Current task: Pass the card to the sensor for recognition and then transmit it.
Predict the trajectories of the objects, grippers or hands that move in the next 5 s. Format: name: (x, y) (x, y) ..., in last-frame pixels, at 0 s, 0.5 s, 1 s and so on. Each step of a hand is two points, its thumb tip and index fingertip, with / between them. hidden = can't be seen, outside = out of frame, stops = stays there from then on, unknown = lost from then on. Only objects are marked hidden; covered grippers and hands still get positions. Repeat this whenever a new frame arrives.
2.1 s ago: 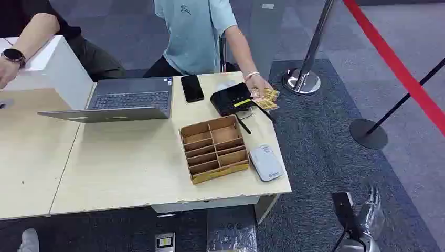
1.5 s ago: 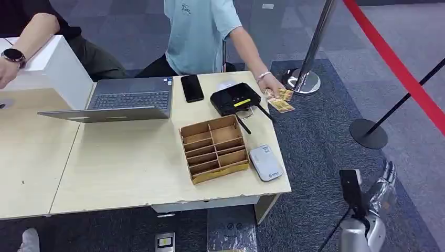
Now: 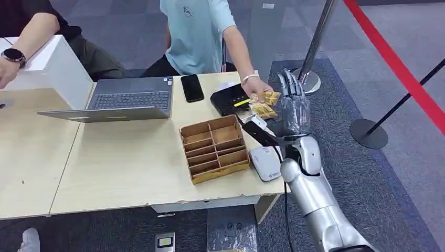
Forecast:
yellow printed card: (264, 111) (265, 104) (265, 110) (268, 129) (269, 149) (269, 150) (270, 151) (269, 152) (268, 151) (268, 150) (269, 146)
stack of yellow cards: (268, 98) (250, 94) (202, 79) hidden (178, 54) hidden hidden hidden hidden hidden hidden
robot hand: (268, 117)/(280, 74) (267, 110)/(270, 96) (268, 114)/(271, 107) (273, 134)/(275, 126) (273, 153)/(273, 145) (273, 154)/(274, 147) (274, 156)/(275, 148) (273, 156)/(274, 148) (272, 155)/(274, 147) (272, 155)/(274, 146) (273, 150)/(275, 142)
human hand with bracelet on the right: (261, 100)/(272, 95) (250, 94)/(256, 90) (199, 71)/(193, 76) (173, 49)/(170, 54) (178, 52)/(174, 58) (183, 57)/(183, 61) (188, 62)/(193, 64) (193, 70)/(199, 73) outside outside outside

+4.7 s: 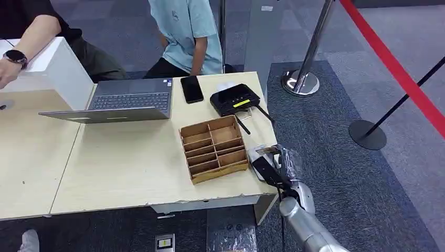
yellow printed card: (268, 150) (270, 143) (273, 136) (260, 117) (246, 97) (223, 93) (207, 96) (205, 97) (203, 98) (201, 99) (195, 84)
stack of yellow cards: hidden hidden hidden hidden (214, 57) (197, 86) (193, 91) (196, 91) (198, 93) (199, 97) (195, 83)
robot hand: (272, 155)/(273, 146) (274, 148)/(276, 140) (277, 141)/(279, 134) (264, 121)/(266, 113) (250, 102)/(253, 93) (228, 99)/(231, 86) (212, 101)/(213, 90) (212, 102)/(212, 89) (209, 103)/(209, 89) (208, 110)/(208, 80) (210, 115)/(212, 73)
human hand with bracelet on the right: outside outside (197, 65)/(205, 69) (209, 60)/(211, 66) (221, 54)/(218, 63) (206, 83)/(202, 96) (200, 88)/(193, 101) (203, 88)/(197, 100) (206, 89)/(200, 101) (202, 91)/(203, 102) (195, 79)/(198, 88)

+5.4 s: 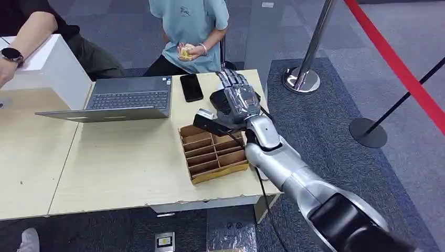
yellow printed card: (185, 52) (188, 61) (201, 52) (207, 72) hidden hidden hidden (229, 145) stops
stack of yellow cards: (185, 52) (188, 61) (203, 52) (212, 58) (215, 64) (216, 67) hidden hidden hidden hidden hidden
robot hand: (216, 115)/(219, 72) (255, 109)/(259, 68) (276, 112)/(285, 68) (269, 116)/(275, 72) (251, 121)/(252, 78) (241, 131)/(237, 88) (237, 141)/(232, 99) (233, 150)/(228, 111) (231, 155)/(225, 124) (230, 159)/(223, 136) (229, 161)/(222, 143)
human hand with bracelet on the right: (188, 52)/(182, 58) (186, 56)/(186, 67) (203, 49)/(201, 57) (212, 56)/(211, 63) (215, 61)/(217, 70) (213, 64)/(219, 72) (209, 69)/(214, 74) (203, 72)/(207, 77) stops
human hand on the left: (181, 45)/(184, 52) (163, 57)/(159, 68) (201, 49)/(202, 59) (202, 69)/(205, 71) (215, 117)/(221, 120) (220, 134)/(221, 143) (201, 102)/(198, 110) (178, 66)/(176, 71) (170, 68)/(167, 74) (161, 71)/(159, 76) (157, 73)/(155, 79)

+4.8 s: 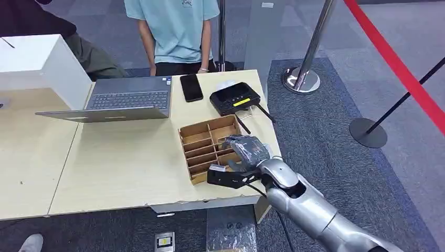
yellow printed card: (228, 145) (228, 145) (228, 145) (228, 145) (228, 145) (228, 144) (228, 144) (227, 144) (229, 142) (230, 132) (227, 106)
robot hand: (229, 162)/(222, 144) (229, 159)/(222, 141) (227, 152)/(222, 134) (222, 155)/(216, 136) (222, 155)/(216, 136) (222, 149)/(216, 131) (223, 149)/(217, 130) (225, 148)/(222, 135) (226, 146)/(224, 136) (226, 136)/(223, 127) (225, 108)/(222, 98)
human hand with bracelet on the right: (200, 72)/(202, 77) (200, 71)/(204, 76) (195, 72)/(197, 77) (196, 73)/(199, 78) (196, 72)/(198, 77) (201, 69)/(205, 73) (200, 67)/(205, 72) (198, 69)/(202, 73) (198, 69)/(202, 74) (199, 67)/(205, 72) (201, 60)/(207, 66)
human hand on the left: (156, 72)/(154, 78) (159, 74)/(156, 79) (159, 74)/(156, 79) (156, 72)/(154, 78) (159, 16)/(155, 34) (174, 62)/(170, 71) (163, 74)/(161, 80) (159, 74)/(157, 80) (159, 74)/(157, 80) (159, 74)/(157, 80) outside
human hand with wristwatch: outside outside outside outside outside (0, 63)/(3, 75) (0, 83)/(3, 93) (0, 88)/(2, 96) stops

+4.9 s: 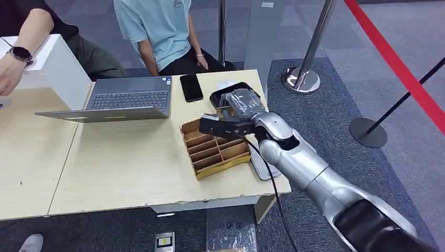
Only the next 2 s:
yellow printed card: (227, 111) (228, 88) (225, 84) (222, 80) (218, 77)
stack of yellow cards: hidden (206, 44) (211, 72) hidden hidden
robot hand: (225, 113)/(222, 103) (225, 90)/(222, 79) (223, 86)/(219, 75) (221, 86)/(216, 73) (221, 90)/(213, 68)
human hand with bracelet on the right: (199, 64)/(207, 70) (211, 42)/(207, 50) (219, 70)/(214, 83) (223, 82)/(219, 96) (227, 81)/(222, 96)

